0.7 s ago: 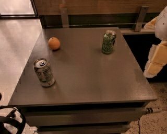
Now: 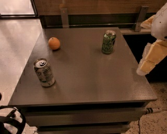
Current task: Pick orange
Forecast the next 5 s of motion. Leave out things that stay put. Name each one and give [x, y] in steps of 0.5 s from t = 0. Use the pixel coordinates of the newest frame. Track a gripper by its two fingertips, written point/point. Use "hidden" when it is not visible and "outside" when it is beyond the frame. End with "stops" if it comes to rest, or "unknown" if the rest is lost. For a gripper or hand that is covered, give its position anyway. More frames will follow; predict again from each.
robot gripper: [139, 73]/[141, 25] [116, 67]/[126, 23] [93, 62]/[111, 22] [85, 55]/[105, 20] [78, 53]/[98, 20] [67, 51]/[87, 21] [56, 51]/[76, 23] [48, 51]/[68, 26] [46, 51]/[65, 29] [45, 52]/[64, 33] [45, 53]/[63, 37]

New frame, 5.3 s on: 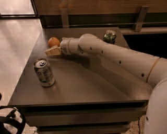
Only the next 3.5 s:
orange: [54, 43] [52, 44] [51, 43] [50, 42] [49, 40] [50, 33] [52, 25] [53, 20]
robot gripper: [46, 53]/[63, 39] [47, 50]/[57, 41] [47, 48]/[55, 41] [45, 47]/[54, 40] [44, 45]/[53, 38] [46, 39]/[55, 31] [47, 32]/[56, 24] [48, 27]/[57, 19]

